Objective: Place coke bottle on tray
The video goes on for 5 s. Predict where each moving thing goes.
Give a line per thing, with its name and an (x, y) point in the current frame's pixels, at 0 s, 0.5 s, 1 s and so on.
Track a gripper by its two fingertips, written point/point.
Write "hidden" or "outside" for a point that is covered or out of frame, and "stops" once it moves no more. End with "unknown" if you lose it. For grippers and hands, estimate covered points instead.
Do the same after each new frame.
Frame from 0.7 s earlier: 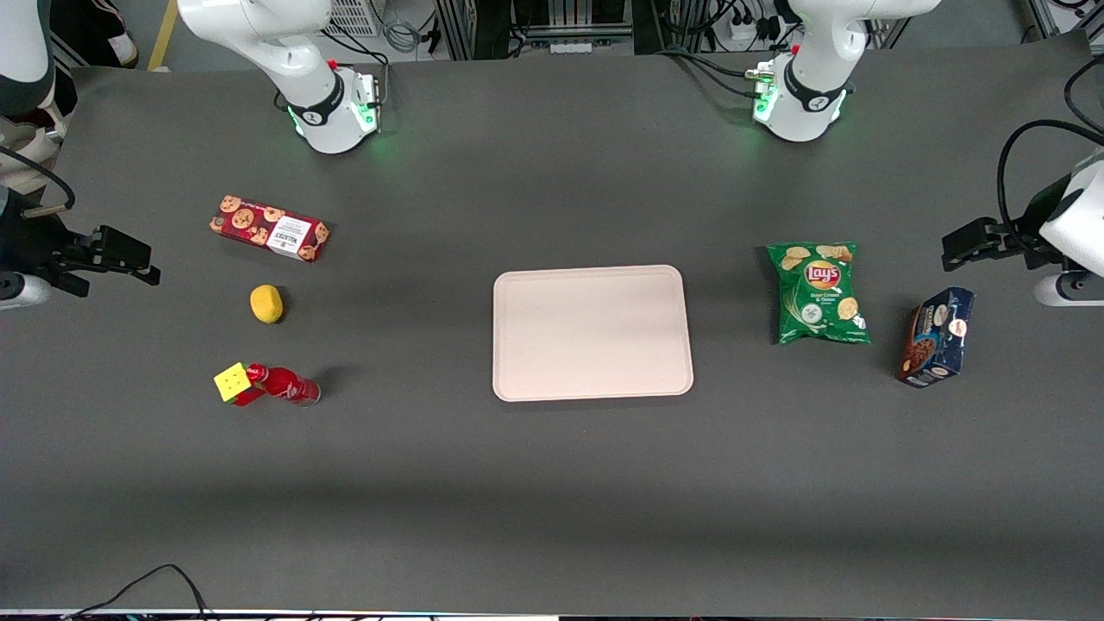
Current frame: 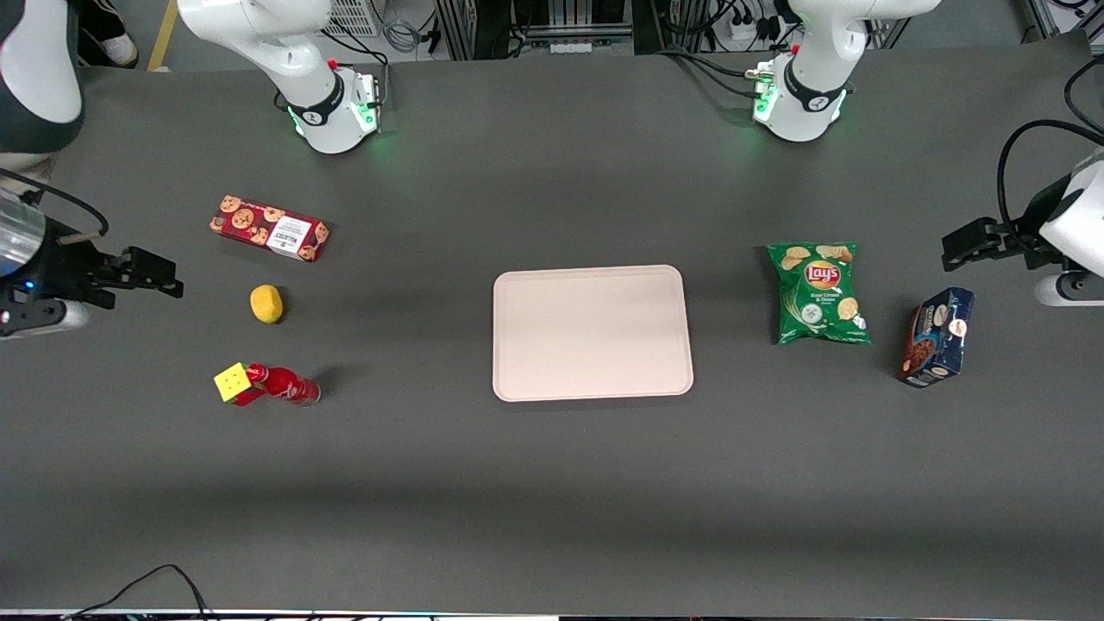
red coke bottle: (286, 385) (286, 385) (286, 385) (286, 385) (286, 385) (285, 386) (272, 371) (268, 325) (325, 300) (436, 314) (512, 331)
gripper: (119, 303)/(181, 293) (181, 345)/(236, 336) (227, 365)/(277, 356) (233, 374)/(283, 364) (241, 377)/(279, 370) (254, 380)/(270, 376) (246, 378)/(263, 374) (204, 308)/(224, 303) (293, 267)/(315, 264) (438, 278)/(459, 278) (502, 317)/(521, 319)

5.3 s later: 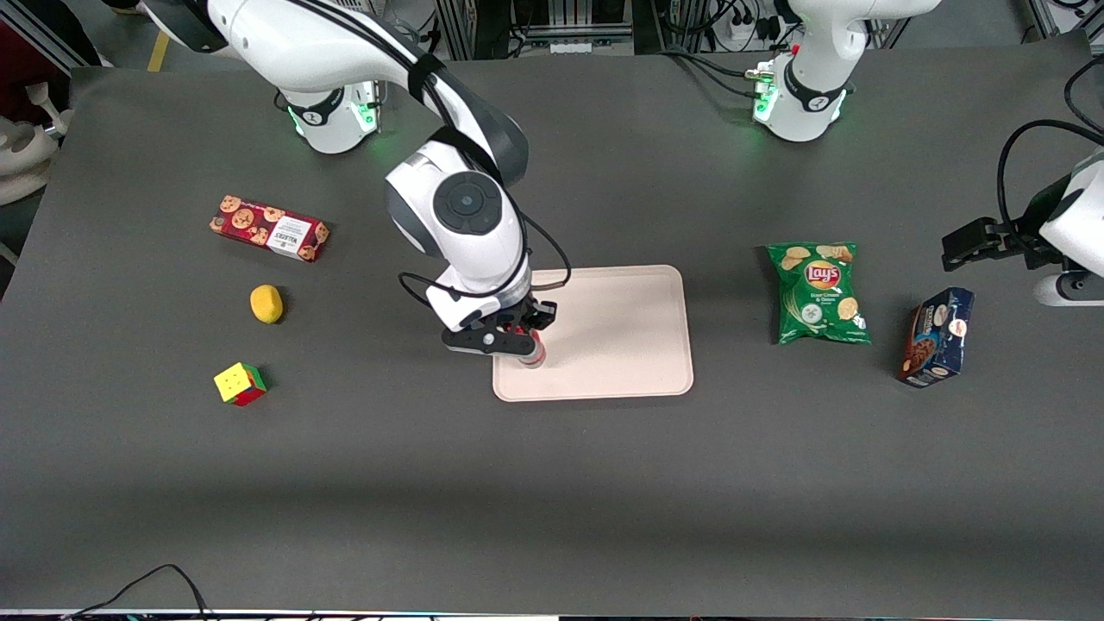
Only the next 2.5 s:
gripper: (512, 329)/(529, 331) (510, 326)/(527, 328) (510, 326)/(527, 328) (499, 329)/(539, 335) (368, 348)/(425, 357) (193, 344)/(252, 345)

